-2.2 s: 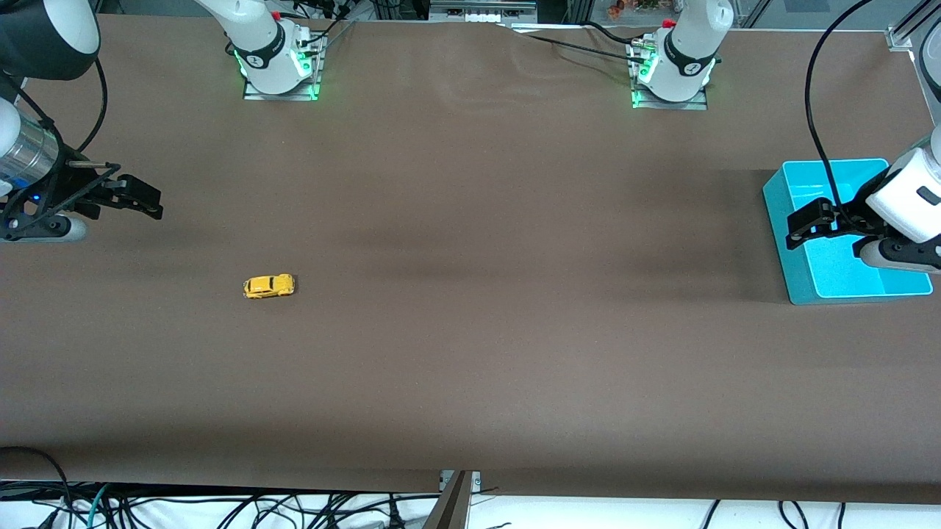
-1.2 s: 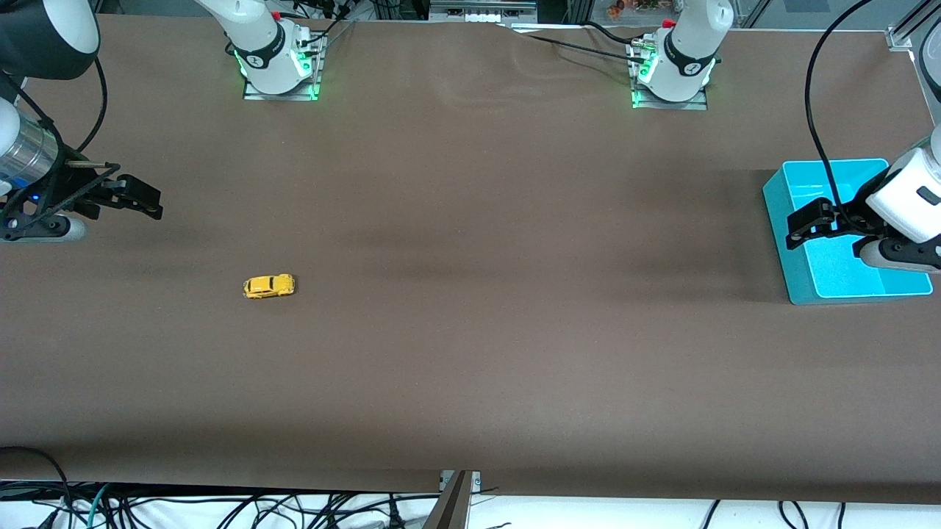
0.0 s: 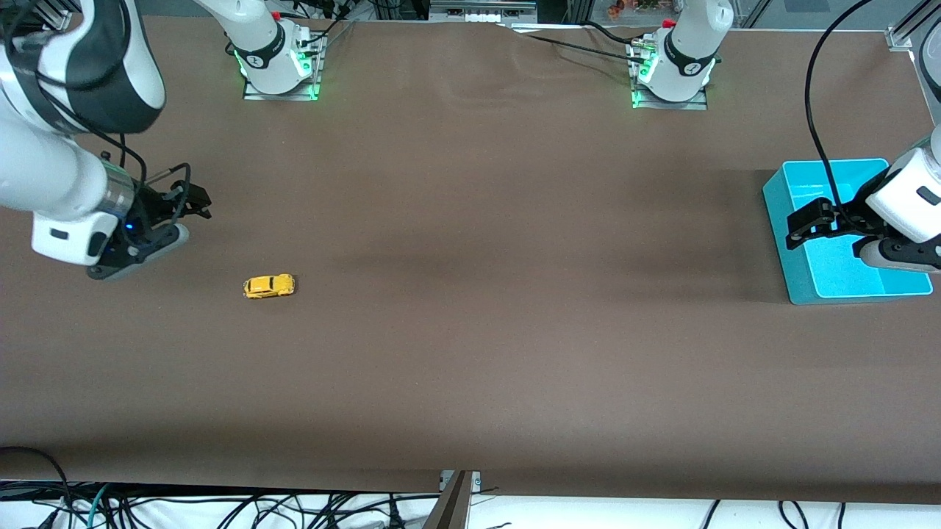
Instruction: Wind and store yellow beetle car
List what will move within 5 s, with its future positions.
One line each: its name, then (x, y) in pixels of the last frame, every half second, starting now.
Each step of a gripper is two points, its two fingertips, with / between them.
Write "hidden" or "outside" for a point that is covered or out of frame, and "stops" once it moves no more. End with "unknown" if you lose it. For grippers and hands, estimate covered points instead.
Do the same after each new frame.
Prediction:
robot's right gripper: (158, 240)/(205, 215) (200, 280)/(229, 242) (234, 295)/(247, 255) (256, 303)/(261, 265) (263, 305)/(265, 270) (264, 306)/(264, 273) (265, 300)/(266, 281) (265, 297)/(268, 281) (269, 296)/(271, 280) (249, 297)/(252, 281) (226, 297)/(229, 281)

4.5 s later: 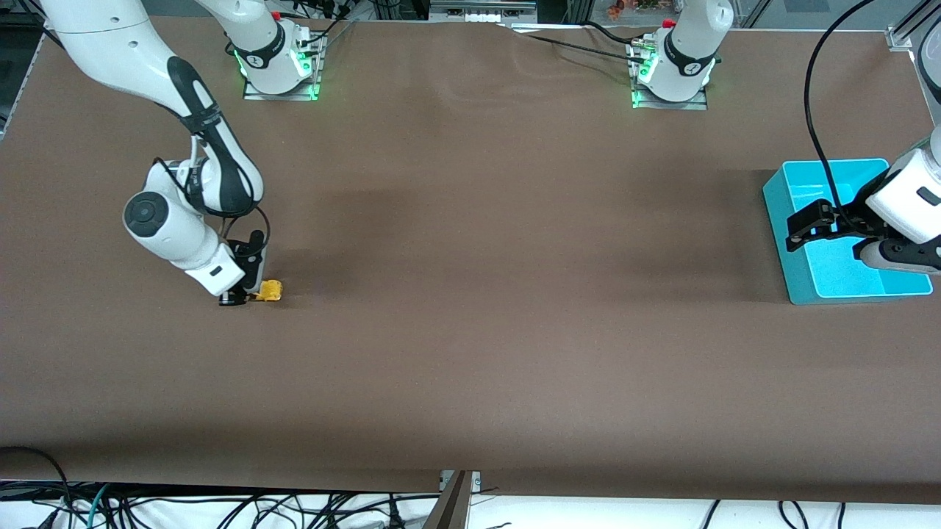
yellow beetle toy car: (256, 291) (263, 290) (271, 290) (285, 289) (422, 285) (552, 280) (613, 278) stops
robot's left gripper: (791, 245)/(852, 252) (791, 245)/(852, 252) (790, 245)/(852, 252) (790, 245)/(852, 252) (790, 245)/(852, 252) (790, 245)/(852, 252) (788, 247)/(849, 253) (768, 266)/(820, 257) (729, 279)/(765, 250) (663, 291)/(677, 252) (640, 297)/(641, 258)
robot's right gripper: (251, 297)/(254, 281) (227, 297)/(230, 281) (219, 299)/(222, 280) (212, 324)/(216, 285) (199, 329)/(207, 287) (178, 323)/(197, 279) (154, 307)/(191, 268) (143, 273)/(194, 252) (128, 268)/(182, 252) (62, 259)/(125, 247) (64, 248)/(126, 239)

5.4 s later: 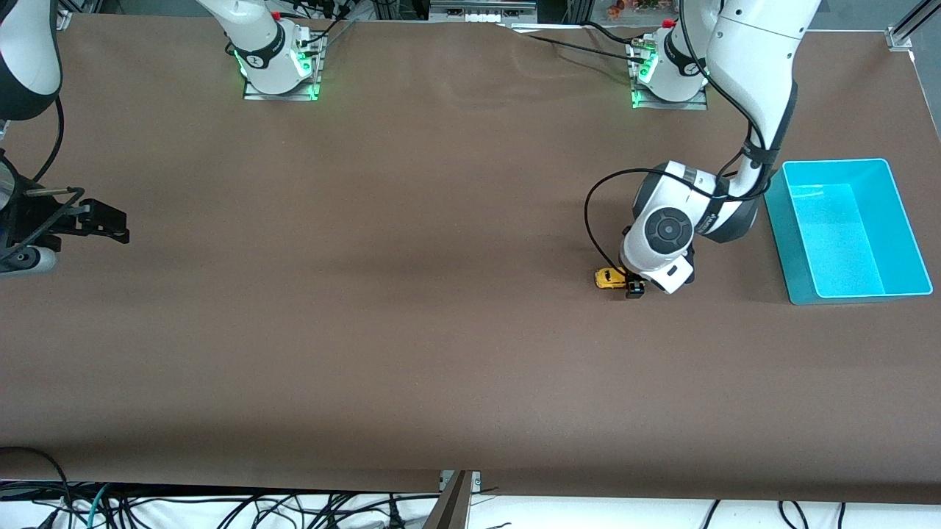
yellow beetle toy car: (619, 278) (623, 278) (627, 279) (665, 283) (748, 260) (836, 228) (857, 225) (829, 210) (814, 204) stops
robot's left gripper: (627, 286)/(624, 249) (621, 283)/(619, 253) (622, 280)/(620, 263) (666, 294)/(661, 276) (757, 271)/(751, 252) (842, 237)/(838, 217) (866, 233)/(861, 215) (834, 218)/(831, 201) (816, 211)/(813, 195) (825, 221)/(819, 191) (873, 225)/(872, 181)
robot's right gripper: (62, 245)/(124, 237) (64, 244)/(125, 237) (66, 247)/(127, 239) (70, 247)/(131, 240) (59, 246)/(122, 239) (53, 245)/(116, 240) (47, 244)/(111, 239) (35, 239)/(100, 235) (39, 212)/(102, 208) (57, 208)/(117, 203) (64, 209)/(124, 203)

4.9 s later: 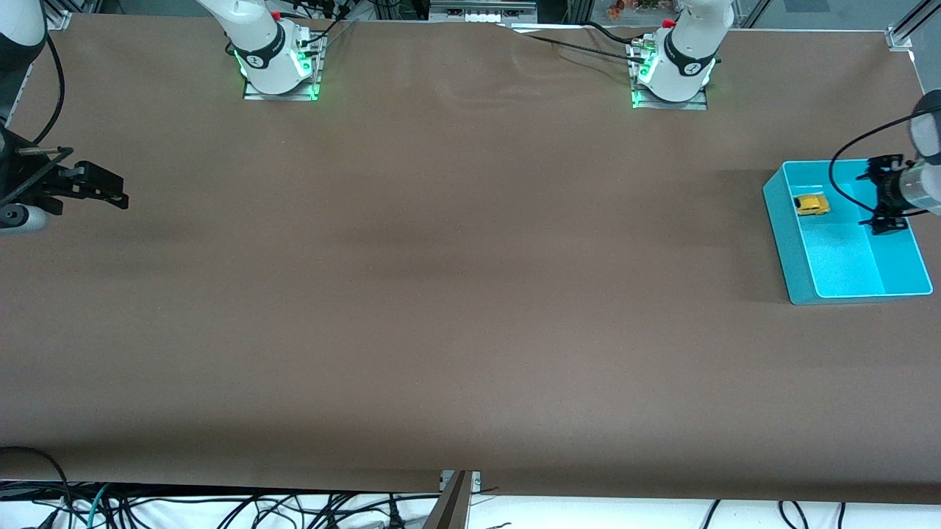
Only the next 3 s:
robot's left gripper: (864, 222)/(860, 181) (857, 252)/(862, 205) (806, 263)/(824, 217) (822, 219)/(870, 194) (825, 197)/(881, 188) (814, 203)/(870, 195) (813, 192)/(869, 184)

